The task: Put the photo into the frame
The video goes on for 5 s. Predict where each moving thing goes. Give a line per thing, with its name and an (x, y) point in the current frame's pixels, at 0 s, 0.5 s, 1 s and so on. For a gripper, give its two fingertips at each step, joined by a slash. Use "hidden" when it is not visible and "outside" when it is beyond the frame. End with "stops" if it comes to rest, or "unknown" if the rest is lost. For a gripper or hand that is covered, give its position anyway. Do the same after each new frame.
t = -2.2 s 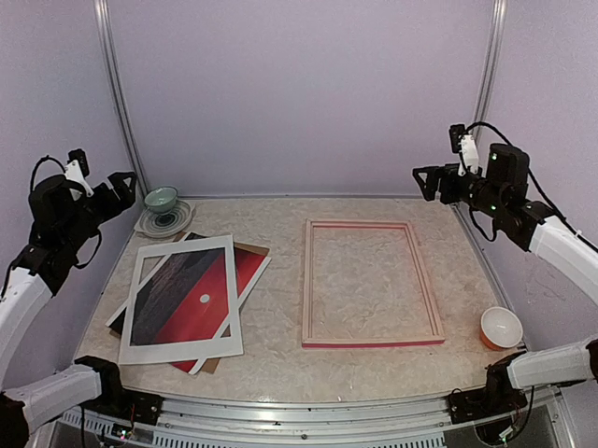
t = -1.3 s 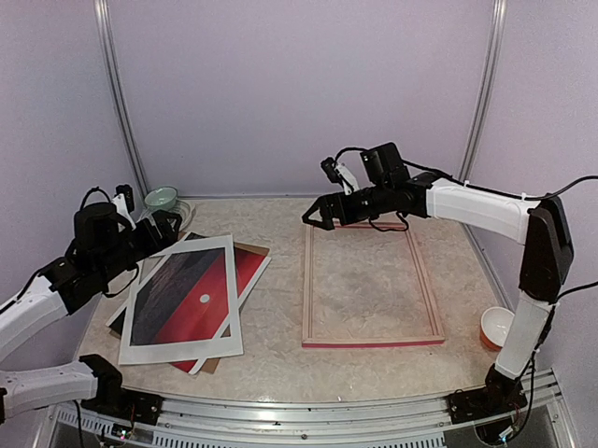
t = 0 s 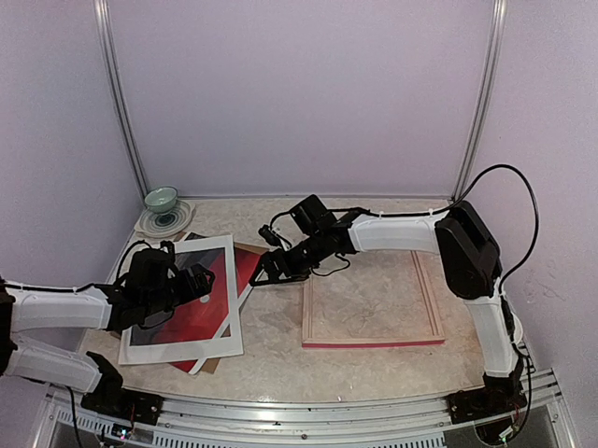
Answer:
robot's left gripper: (185, 288)/(213, 275) (189, 296)/(216, 284) (192, 301)/(219, 289) (197, 304)/(223, 292) (203, 304)/(228, 293) (206, 306)/(226, 297) stops
robot's right gripper: (251, 284)/(273, 283) (246, 289)/(268, 288) (243, 293)/(265, 296) (240, 294)/(261, 301) (236, 296)/(255, 306) (233, 294)/(252, 308) (232, 294)/(249, 310) (237, 302)/(245, 310) (240, 308)/(245, 312) stops

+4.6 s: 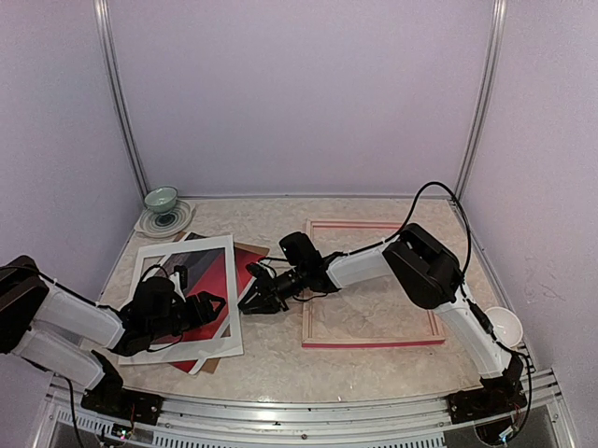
clear plastic sheet: (194, 287) (194, 286) (217, 284) (239, 282) (268, 280) (305, 279) (332, 279) (347, 278) (352, 278) (357, 278) (361, 277)
robot's left gripper: (207, 309)/(224, 301) (207, 308)/(225, 300) (202, 275)/(219, 265) (197, 278)/(216, 267) (201, 280)/(222, 271) (209, 274)/(230, 265) (215, 275)/(237, 268) stops
robot's right gripper: (240, 308)/(244, 313) (240, 311)/(240, 311) (251, 305)/(251, 305) (285, 301)/(285, 302) (315, 292)/(315, 292) (354, 296)/(354, 296) (380, 298)/(380, 298) (397, 300)/(397, 301) (401, 297)/(401, 297) (406, 299)/(406, 299) (412, 297)/(412, 297)

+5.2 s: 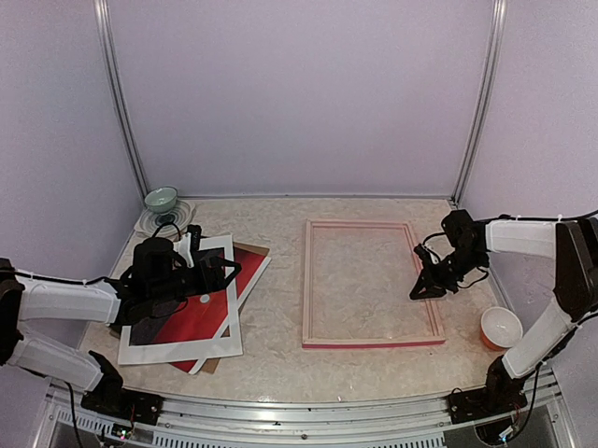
robot's right gripper: (413, 296)/(413, 296) (416, 295)/(416, 295) (418, 295)/(418, 295) (420, 294)/(420, 294) (421, 294)/(421, 294) (422, 294)/(422, 294) (421, 294)/(422, 294) (420, 293)/(421, 294) (417, 285)/(418, 285) (414, 282)/(415, 283) (410, 282)/(410, 283)

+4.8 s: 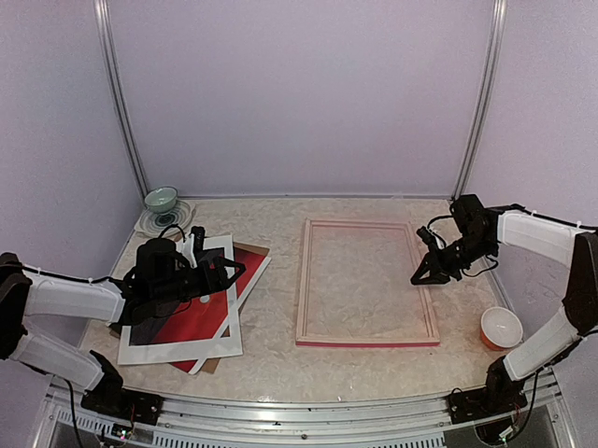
clear plastic sheet: (363, 267) (350, 267) (345, 267) (345, 268) (345, 270) (344, 271) (343, 271) (342, 271) stops
pink wooden picture frame: (363, 279) (352, 279) (347, 279) (347, 279) (347, 279) stops
robot's left gripper: (225, 274)/(244, 267) (231, 277)/(250, 270) (237, 279)/(256, 272) (240, 278)/(259, 271) (241, 280)/(261, 273) (242, 281)/(262, 274) (242, 281)/(262, 274) (242, 280)/(262, 274) (242, 280)/(263, 273) (244, 282)/(264, 275) (245, 284)/(266, 277)
robot's right gripper: (413, 281)/(414, 281) (396, 285)/(397, 286) (388, 287)/(396, 291) (386, 282)/(402, 289) (383, 274)/(400, 284) (387, 269)/(402, 281) (383, 264)/(395, 276) (385, 261)/(388, 266) (384, 260)/(384, 260) stops

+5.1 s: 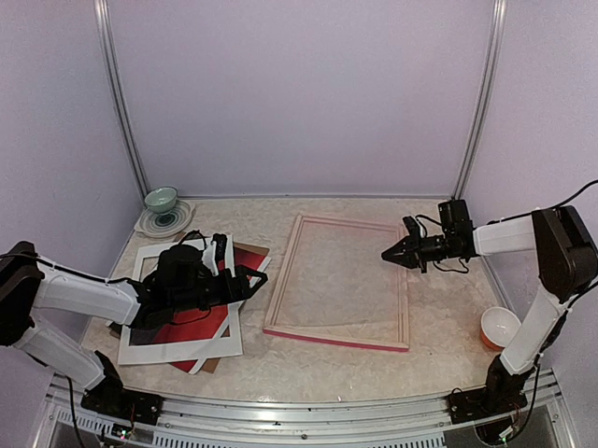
robot's left gripper: (246, 284)/(266, 277) (246, 283)/(266, 276) (247, 284)/(267, 277) (248, 286)/(268, 279) (249, 291)/(270, 285) (252, 296)/(273, 290) (253, 296)/(274, 290) (255, 298)/(276, 292) stops
robot's right gripper: (384, 256)/(384, 256) (384, 253)/(384, 253) (384, 251)/(384, 251) (383, 255)/(383, 255) (380, 252)/(381, 258) (379, 253)/(382, 265) (379, 258)/(384, 269) (380, 267)/(385, 278) (381, 267)/(382, 271) (380, 260)/(381, 262) (380, 254)/(380, 255)

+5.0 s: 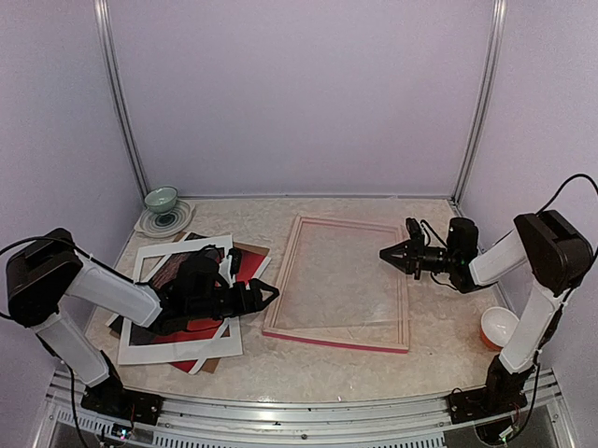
robot's left gripper: (257, 299)/(278, 293) (258, 300)/(279, 293) (260, 301)/(279, 295) (263, 301)/(279, 296) (263, 302)/(279, 297) (264, 299)/(280, 294) (265, 299)/(280, 294) (268, 300)/(283, 295) (269, 300)/(284, 295) (261, 291)/(277, 285) (256, 268)/(272, 262)
robot's right gripper: (380, 254)/(380, 255) (380, 253)/(379, 254) (379, 251)/(378, 252) (375, 257)/(375, 259) (373, 252)/(372, 261) (369, 256)/(371, 269) (376, 256)/(378, 266) (374, 257)/(376, 266) (372, 263)/(373, 264) (371, 250)/(371, 250) (368, 244)/(368, 244)

